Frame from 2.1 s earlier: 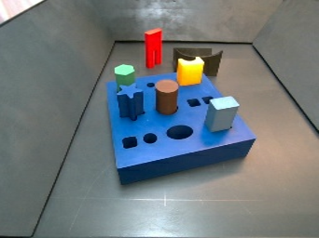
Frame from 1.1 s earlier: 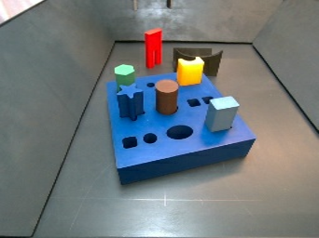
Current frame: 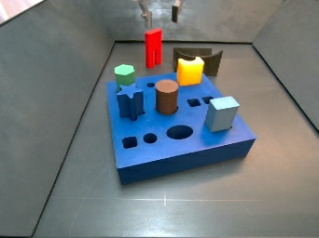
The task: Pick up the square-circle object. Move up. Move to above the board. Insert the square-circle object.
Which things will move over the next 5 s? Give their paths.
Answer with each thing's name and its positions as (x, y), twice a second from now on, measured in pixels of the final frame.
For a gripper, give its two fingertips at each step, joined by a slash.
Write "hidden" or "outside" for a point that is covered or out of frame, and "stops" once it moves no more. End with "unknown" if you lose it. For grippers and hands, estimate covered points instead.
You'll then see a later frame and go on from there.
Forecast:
red square-circle peg: (154, 47) (154, 47) (154, 47) (154, 47) (154, 47) (154, 47) (153, 47) (152, 40) (151, 29) (148, 14) (146, 1)
gripper: (174, 23)/(151, 28) (170, 32)/(149, 38) (165, 36)/(144, 43) (165, 42)/(145, 48) (166, 42)/(145, 48) (161, 44)/(151, 47) (160, 44)/(151, 46) (158, 44)/(149, 47) (158, 27)/(148, 29) (155, 4)/(145, 7) outside

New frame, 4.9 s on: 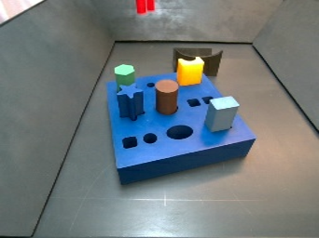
red square-circle peg: (146, 1) hidden hidden hidden hidden hidden hidden (163, 34) (168, 70) (164, 86) (157, 93)
gripper: outside outside outside outside outside outside outside (182, 26)/(149, 27) (191, 75)/(162, 78) (181, 80)/(155, 83) (171, 93)/(146, 96)

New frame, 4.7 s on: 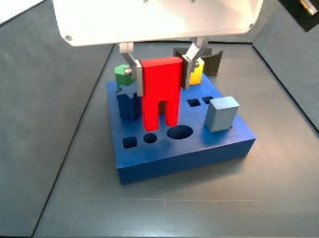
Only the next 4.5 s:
red square-circle peg: (161, 90) (154, 95) (148, 101) (143, 106) (142, 108) (140, 109) (142, 112) (141, 110) (146, 109) (146, 119)
blue shape-sorting board: (174, 126) (174, 126) (174, 126) (174, 126) (174, 126) (174, 126) (174, 126) (175, 125) (178, 120) (177, 121)
gripper: (177, 88)/(151, 91) (168, 95)/(143, 99) (162, 98)/(137, 102) (158, 106)/(133, 109) (157, 107)/(132, 110) (156, 106)/(130, 109) (158, 110)/(133, 113) (151, 110)/(126, 113) (159, 107)/(135, 110) (162, 123)/(140, 129)

